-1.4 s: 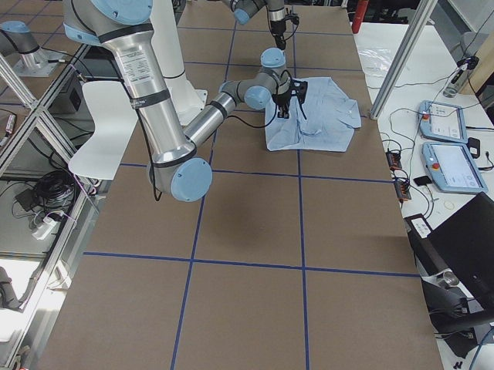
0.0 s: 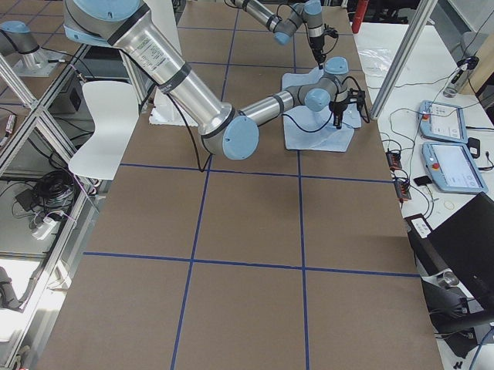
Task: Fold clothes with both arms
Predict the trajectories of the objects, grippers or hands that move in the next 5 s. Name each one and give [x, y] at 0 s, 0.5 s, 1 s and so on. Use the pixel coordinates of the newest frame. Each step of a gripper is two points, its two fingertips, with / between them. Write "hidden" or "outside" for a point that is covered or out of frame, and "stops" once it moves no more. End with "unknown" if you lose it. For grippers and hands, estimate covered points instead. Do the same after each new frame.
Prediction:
light blue shirt: [319, 111] [319, 112] [319, 113] [319, 113] [319, 113] [319, 113] [319, 113] [319, 113] [297, 122] [275, 131] [253, 140]
robot's left gripper: [320, 69]/[321, 69] [323, 70]/[323, 70] [324, 71]/[324, 71] [323, 67]/[327, 71] [321, 60]/[327, 65] [320, 60]/[327, 64] [320, 60]/[326, 64] [321, 59]/[327, 63] [321, 58]/[328, 62] stops
robot's right gripper: [339, 128]/[339, 128] [340, 132]/[340, 132] [339, 134]/[339, 135] [331, 132]/[331, 144] [306, 133]/[306, 149] [298, 137]/[298, 152] [294, 141]/[294, 152] [292, 145]/[292, 147] [286, 145]/[286, 145] [247, 148]/[247, 148] [198, 137]/[198, 137]

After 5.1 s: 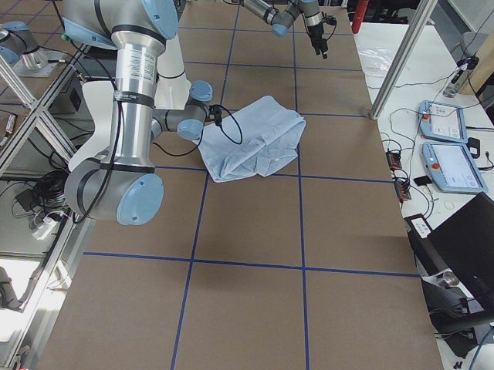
light blue shirt: [249, 141] [247, 141] [245, 142] [244, 142] [244, 142] [244, 142] [244, 142] [244, 142] [244, 142] [251, 138] [264, 130]
robot's left gripper: [318, 55]/[325, 59] [317, 58]/[323, 61] [296, 72]/[302, 76] [262, 87]/[269, 94] [254, 94]/[260, 101] [259, 94]/[265, 100] [262, 97]/[267, 103] [262, 98]/[267, 104] [263, 99]/[265, 102] [267, 96]/[267, 96] [287, 87]/[287, 87]
robot's right gripper: [193, 136]/[193, 136] [196, 119]/[198, 128] [233, 103]/[237, 121] [251, 108]/[254, 126] [254, 108]/[257, 127] stops

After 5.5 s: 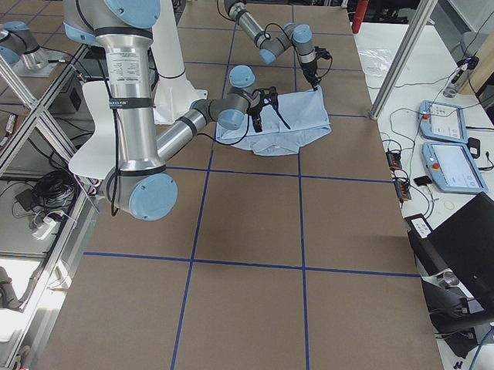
light blue shirt: [276, 123] [281, 121] [285, 120] stops
robot's left gripper: [315, 90]/[315, 90] [330, 90]/[330, 90] [333, 85]/[336, 86] [322, 68]/[328, 74] [306, 54]/[311, 60] [303, 54]/[308, 60] [303, 54]/[307, 60] [302, 55]/[307, 60] [301, 56]/[306, 62] [300, 58]/[305, 63] [288, 63]/[293, 68]
robot's right gripper: [258, 112]/[260, 130] [259, 115]/[261, 132] [261, 113]/[264, 131] [262, 108]/[265, 124] [254, 105]/[258, 119] [247, 112]/[251, 124] [247, 117]/[252, 128] [250, 122]/[255, 132] [252, 140]/[258, 150] [253, 147]/[260, 158] [255, 130]/[262, 143]

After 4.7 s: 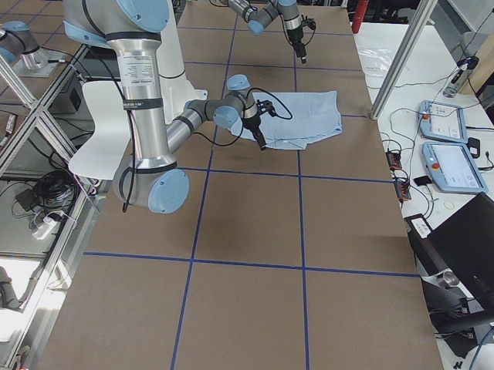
robot's left gripper: [299, 58]/[304, 64] [277, 67]/[282, 71] [241, 76]/[246, 81] [235, 88]/[240, 94] [234, 92]/[239, 98] [235, 94]/[238, 97] [236, 94]/[236, 94] stops
robot's right gripper: [255, 140]/[263, 151] [254, 128]/[260, 141] [252, 121]/[256, 136] [251, 119]/[254, 134] [251, 119]/[254, 134] [251, 118]/[254, 133] [251, 116]/[253, 132] [244, 105]/[239, 121] [241, 104]/[231, 116] [240, 112]/[229, 122] [236, 117]/[225, 126]

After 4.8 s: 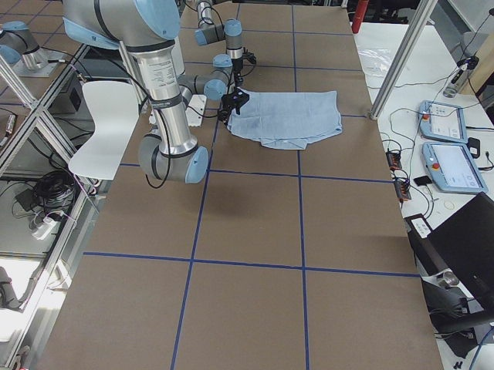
light blue shirt: [287, 119] [287, 119] [287, 119] [287, 119] [287, 118] [287, 117] [283, 116] [271, 113] [254, 111] [256, 111] [261, 113]
robot's left gripper: [238, 93]/[238, 93] [238, 92]/[238, 93] [238, 92]/[238, 92] [238, 92]/[238, 92] [239, 92]/[239, 92] [239, 92]/[239, 92] [237, 85]/[237, 85] [218, 69]/[218, 69] [210, 63]/[210, 63] [234, 64]/[234, 65] [263, 70]/[263, 70]
robot's right gripper: [238, 115]/[226, 125] [235, 117]/[224, 127] [236, 119]/[225, 129] [235, 121]/[227, 128] [233, 122]/[230, 125] [232, 119]/[232, 119] [229, 112]/[229, 112] [211, 95]/[211, 95] [209, 87]/[209, 87] [236, 88]/[236, 89] [263, 98]/[263, 99]

